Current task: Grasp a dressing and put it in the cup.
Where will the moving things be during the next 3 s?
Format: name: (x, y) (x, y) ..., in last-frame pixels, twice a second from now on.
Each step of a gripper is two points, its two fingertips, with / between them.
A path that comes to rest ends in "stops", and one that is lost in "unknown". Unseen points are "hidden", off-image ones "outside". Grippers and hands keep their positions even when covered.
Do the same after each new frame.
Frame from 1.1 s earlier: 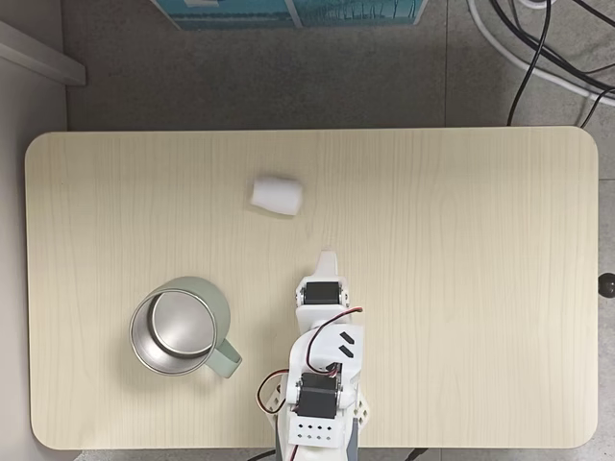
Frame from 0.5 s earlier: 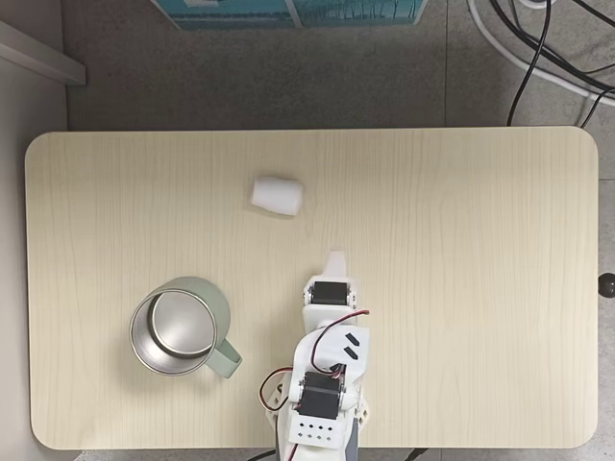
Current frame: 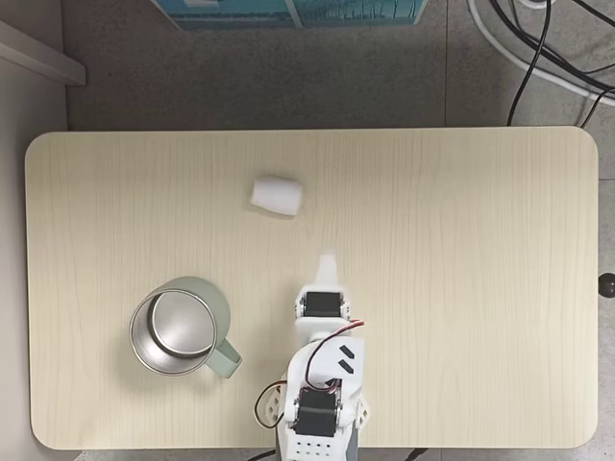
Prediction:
white gauze dressing roll: (277, 196) (277, 196) (277, 196) hidden hidden hidden (176, 316)
white robot gripper: (328, 254)/(328, 260) (312, 196)/(312, 224) (278, 173)/(281, 215) (275, 196)/(278, 214) (272, 199)/(275, 215) (227, 249)/(234, 264) (182, 299)/(193, 314)

